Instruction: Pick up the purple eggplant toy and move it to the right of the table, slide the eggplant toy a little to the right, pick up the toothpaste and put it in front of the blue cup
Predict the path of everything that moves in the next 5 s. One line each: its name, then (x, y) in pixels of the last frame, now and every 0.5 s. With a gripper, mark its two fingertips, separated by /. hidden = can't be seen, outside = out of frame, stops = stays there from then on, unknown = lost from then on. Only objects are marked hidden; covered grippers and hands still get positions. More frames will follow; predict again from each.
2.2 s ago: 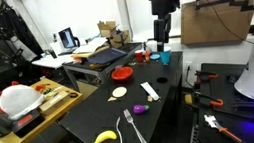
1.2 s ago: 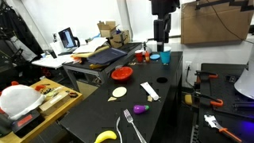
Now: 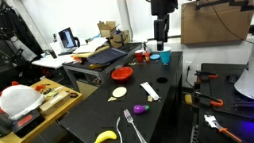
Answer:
purple eggplant toy: (140, 109) (140, 109) (140, 109) (140, 109) (140, 109) (140, 109) (140, 109) (140, 109) (140, 109) (140, 108) (136, 95)
gripper: (163, 43)/(160, 50) (158, 48)/(157, 55) (148, 58)/(149, 66) (143, 71)/(146, 80) (139, 82)/(142, 92) (141, 96)/(146, 108) (140, 101)/(145, 113) (139, 102)/(143, 113) (139, 107)/(142, 115) (139, 109)/(140, 114) (135, 98)/(136, 102)

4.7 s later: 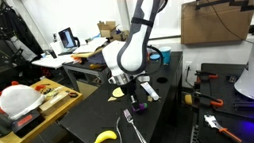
purple eggplant toy: (139, 107) (134, 85) (137, 63) (144, 49) (150, 40) (151, 45) (152, 51) (153, 57) (153, 61) (154, 63) (154, 64)
gripper: (138, 108)/(140, 112) (133, 85)/(132, 89) (136, 64)/(134, 66) (144, 49)/(141, 50) (151, 41)/(147, 42) (156, 41)/(151, 42) (157, 49)/(152, 50) (155, 57)/(151, 58) (156, 61)/(152, 63) (156, 62)/(152, 64) (156, 59)/(148, 64)

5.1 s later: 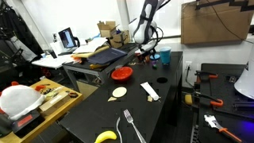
gripper: (154, 58)/(145, 64) (145, 62)/(136, 66) (151, 64)/(144, 69) (154, 63)/(148, 68) (155, 68)/(150, 74) (156, 67)/(151, 73) (154, 66)/(150, 72) (153, 67)/(149, 72) (155, 62)/(151, 69) (152, 61)/(148, 68) (146, 64)/(142, 71)

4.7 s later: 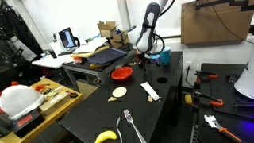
white toothpaste tube: (150, 91) (150, 91) (150, 91) (150, 91) (150, 91) (150, 91) (150, 91) (150, 91) (148, 90) (145, 84) (144, 76)
gripper: (149, 63)/(145, 70) (145, 65)/(140, 72) (142, 71)/(136, 78) (145, 78)/(137, 86) (152, 82)/(143, 89) (158, 85)/(147, 92) (157, 90)/(148, 95) (154, 93)/(150, 95) (151, 93)/(149, 94) (146, 87)/(143, 88) (144, 78)/(142, 78)

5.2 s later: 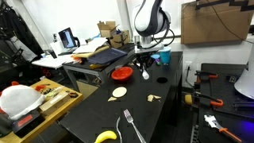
white toothpaste tube: (144, 73) (152, 62) (158, 57) (164, 53) (168, 58) (170, 61) (169, 62) (171, 63) (173, 62) stops
gripper: (145, 74)/(143, 74) (152, 62)/(150, 62) (160, 53)/(158, 53) (165, 53)/(162, 53) (169, 58)/(166, 58) (172, 63)/(169, 63) (171, 63)/(168, 63) (172, 64)/(170, 64) (176, 64)/(174, 64) stops

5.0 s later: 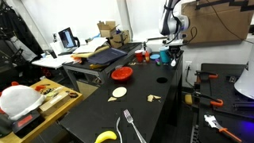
gripper: (176, 62)/(174, 62) (177, 62)/(170, 62) (171, 61)/(160, 61) (161, 63)/(149, 63) (152, 65)/(140, 67) (148, 63)/(138, 67) (146, 55)/(136, 61) (143, 43)/(134, 50) (137, 33)/(128, 40) (132, 22)/(121, 27) (129, 9)/(118, 11)

